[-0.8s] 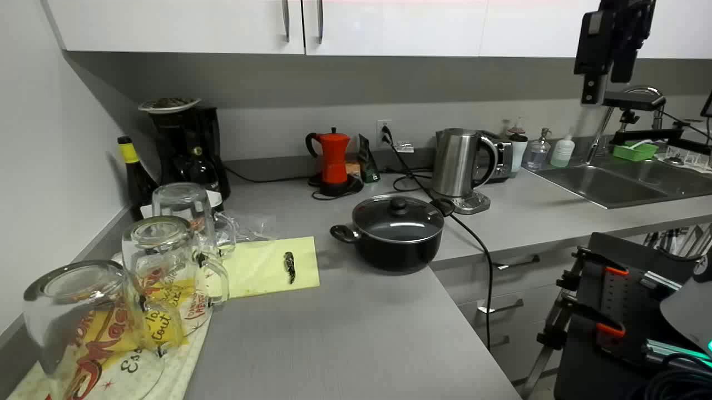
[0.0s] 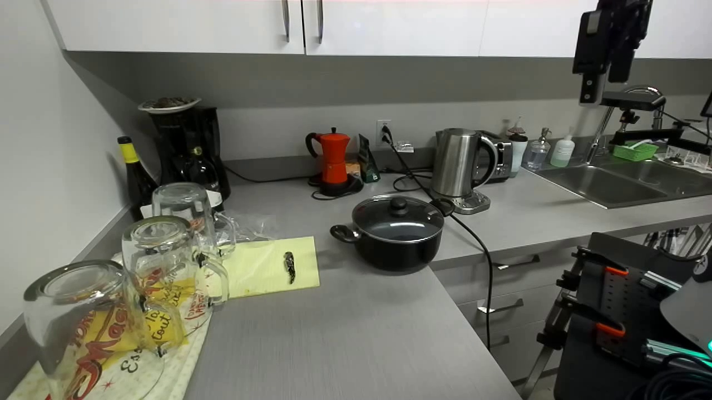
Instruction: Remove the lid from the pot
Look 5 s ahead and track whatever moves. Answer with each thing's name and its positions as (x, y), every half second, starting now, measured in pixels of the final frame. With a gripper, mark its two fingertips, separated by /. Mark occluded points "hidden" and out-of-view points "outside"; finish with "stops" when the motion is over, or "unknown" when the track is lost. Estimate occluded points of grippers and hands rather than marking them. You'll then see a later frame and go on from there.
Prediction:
gripper: (614, 82)/(586, 105) (578, 88)/(557, 104) (526, 104)/(511, 117) (478, 132)/(467, 144) (446, 153)/(437, 166) (424, 169)/(416, 182) (410, 181)/(403, 194) (405, 188)/(398, 201) (405, 195)/(399, 208) (404, 199)/(399, 210) (402, 202)/(399, 209)

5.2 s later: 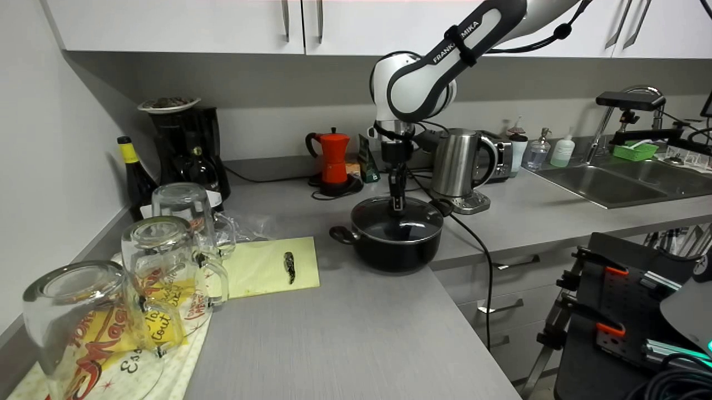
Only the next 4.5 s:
glass pot lid with black knob: (396, 218) (397, 208) (415, 231) (435, 255) (452, 281) (452, 310) (451, 335) (445, 344) (439, 350) (434, 352)
gripper: (401, 202)/(399, 209) (402, 191)/(400, 198) (413, 199)/(415, 208) (431, 224)/(439, 236) (446, 253)/(461, 267) (443, 281)/(461, 297) (444, 309)/(464, 324) (437, 319)/(459, 332) (426, 324)/(448, 336) (418, 323)/(444, 337)

